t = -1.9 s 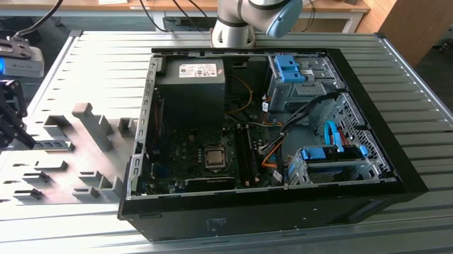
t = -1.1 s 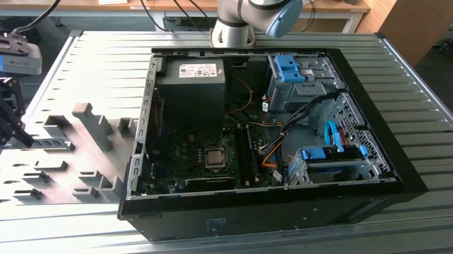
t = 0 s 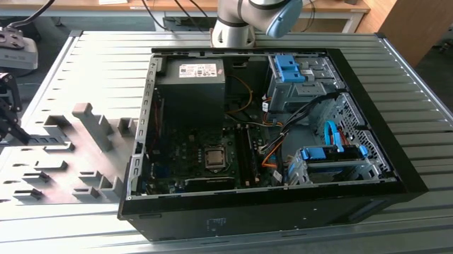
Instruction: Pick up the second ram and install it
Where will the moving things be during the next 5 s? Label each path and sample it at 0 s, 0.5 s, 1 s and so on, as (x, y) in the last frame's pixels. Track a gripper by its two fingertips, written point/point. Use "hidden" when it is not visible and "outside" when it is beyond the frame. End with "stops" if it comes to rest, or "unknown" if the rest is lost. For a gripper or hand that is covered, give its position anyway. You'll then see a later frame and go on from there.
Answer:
RAM stick with white label: (27, 140) (23, 138) (19, 135) (15, 131) (11, 126) (6, 121) (3, 116) (1, 110) (0, 105) stops
gripper: (30, 149)/(28, 151) (27, 147)/(26, 149) (24, 144)/(23, 146) (19, 140)/(18, 143) (13, 135)/(12, 138) (7, 130)/(6, 133) (6, 125)/(4, 128) (1, 120)/outside outside stops

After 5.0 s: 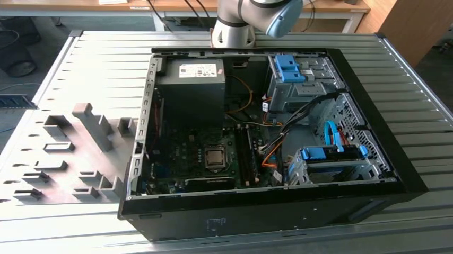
RAM stick with white label: (0, 102) (4, 102) (11, 101) (23, 101) (35, 101) (48, 100) (59, 100) (69, 100) (78, 100) (86, 99) (95, 99)
gripper: outside (5, 112)/(3, 114) (22, 111)/(20, 113) (36, 110)/(35, 112) (48, 109)/(47, 111) (59, 108)/(58, 111) (69, 108)/(68, 110) (78, 107)/(77, 110) (87, 107)/(86, 109) (96, 106)/(95, 108) (105, 106)/(104, 108)

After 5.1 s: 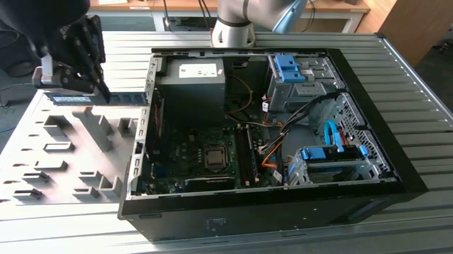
RAM stick with white label: (97, 99) (106, 99) (114, 98) (123, 98) (131, 98) (140, 98) (148, 98) (156, 97) (165, 97) (176, 97) (187, 97)
gripper: (107, 105)/(106, 108) (115, 105)/(115, 107) (123, 104)/(123, 107) (131, 104)/(131, 106) (140, 103)/(139, 106) (147, 103)/(147, 105) (155, 102)/(155, 105) (163, 102)/(162, 104) (171, 101)/(171, 104) (182, 101)/(182, 103) (195, 100)/(195, 102)

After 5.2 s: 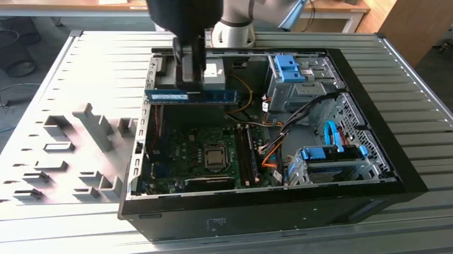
RAM stick with white label: (191, 97) (201, 100) (210, 104) (219, 107) (227, 111) (234, 113) (240, 116) (246, 117) (251, 119) (255, 120) (258, 122)
gripper: (198, 100)/(198, 102) (208, 103)/(208, 105) (217, 106)/(217, 109) (225, 110)/(226, 112) (233, 113)/(233, 115) (240, 115)/(240, 117) (246, 117)/(246, 119) (252, 118)/(253, 120) (258, 120)/(258, 122) (262, 121)/(262, 123) (267, 122)/(267, 124)

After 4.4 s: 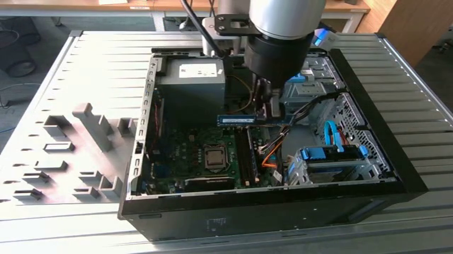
RAM stick with white label: (255, 120) (258, 122) (261, 124) (262, 126) (259, 129) (248, 130) (243, 131) (241, 133) stops
gripper: (261, 121)/(262, 123) (266, 122)/(266, 124) (269, 124)/(270, 126) (268, 128)/(269, 129) (265, 130)/(265, 132) (254, 131)/(254, 133) (248, 132)/(249, 134) (247, 135)/(248, 136) stops

